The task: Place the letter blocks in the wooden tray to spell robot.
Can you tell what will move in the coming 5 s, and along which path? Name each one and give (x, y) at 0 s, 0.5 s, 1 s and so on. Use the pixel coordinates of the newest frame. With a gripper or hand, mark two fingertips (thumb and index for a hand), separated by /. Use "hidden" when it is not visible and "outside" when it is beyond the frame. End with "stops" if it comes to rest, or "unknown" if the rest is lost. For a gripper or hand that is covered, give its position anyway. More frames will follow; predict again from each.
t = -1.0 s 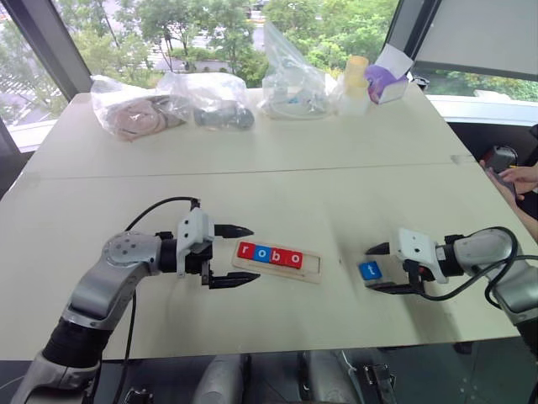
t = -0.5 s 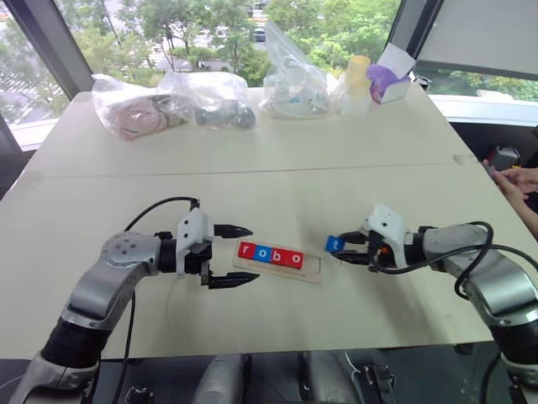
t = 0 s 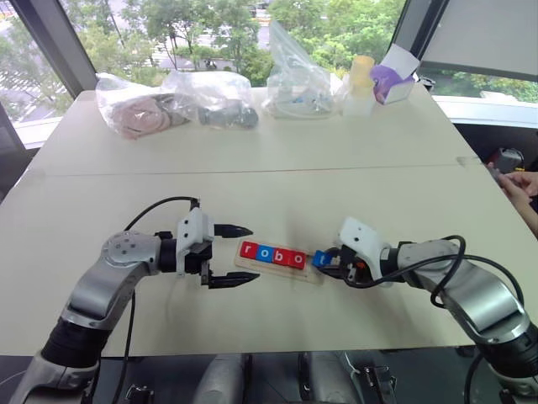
blue letter t block: (322, 259) (317, 262) (316, 260) (316, 258) (315, 257) (314, 257) (308, 257) stops
left gripper: (253, 233)/(260, 274) (254, 235)/(260, 277) (254, 235)/(260, 278) (254, 234)/(260, 277) (254, 234)/(260, 277) (254, 234)/(260, 277) (253, 236)/(260, 279) (252, 237)/(259, 280) (252, 237)/(259, 280) (251, 237)/(257, 279) (240, 235)/(248, 276)
right gripper: (324, 252)/(317, 268) (320, 254)/(313, 270) (321, 249)/(309, 278) (328, 239)/(313, 275) (338, 228)/(323, 262) (339, 222)/(325, 254) (333, 223)/(319, 256) (331, 227)/(317, 262) (319, 230)/(305, 265) (320, 227)/(307, 262) (338, 240)/(324, 275)
hand on the right: (513, 182)/(504, 176) (515, 182)/(506, 176) (510, 179)/(512, 172) stops

